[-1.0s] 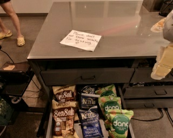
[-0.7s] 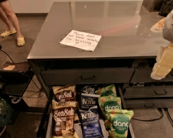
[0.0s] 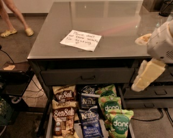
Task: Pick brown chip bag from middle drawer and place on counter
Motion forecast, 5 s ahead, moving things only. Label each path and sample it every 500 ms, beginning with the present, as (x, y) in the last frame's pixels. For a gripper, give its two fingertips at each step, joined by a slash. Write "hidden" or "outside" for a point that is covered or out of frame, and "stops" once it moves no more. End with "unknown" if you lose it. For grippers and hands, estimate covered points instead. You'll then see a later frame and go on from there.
robot gripper with yellow fingers: (136, 42)/(135, 89) (123, 47)/(120, 93) (110, 53)/(105, 96) (99, 59)/(93, 100) (91, 66)/(85, 105) (83, 72)/(77, 109) (79, 78)/(74, 113) (77, 83)/(72, 116) (77, 84)/(72, 116) (76, 88)/(73, 119) (75, 91)/(73, 120)

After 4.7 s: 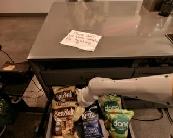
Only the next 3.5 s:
brown Sea Salt chip bag: (64, 120) (64, 120) (64, 120) (64, 120) (64, 120) (65, 121) (66, 119) (67, 116)
robot gripper with yellow fingers: (76, 90)/(74, 120) (75, 92)/(72, 120) (74, 94)/(71, 121) (74, 97)/(71, 123) (72, 101)/(69, 122) (71, 106)/(68, 116) (70, 106)/(68, 111) (69, 103)/(68, 109)

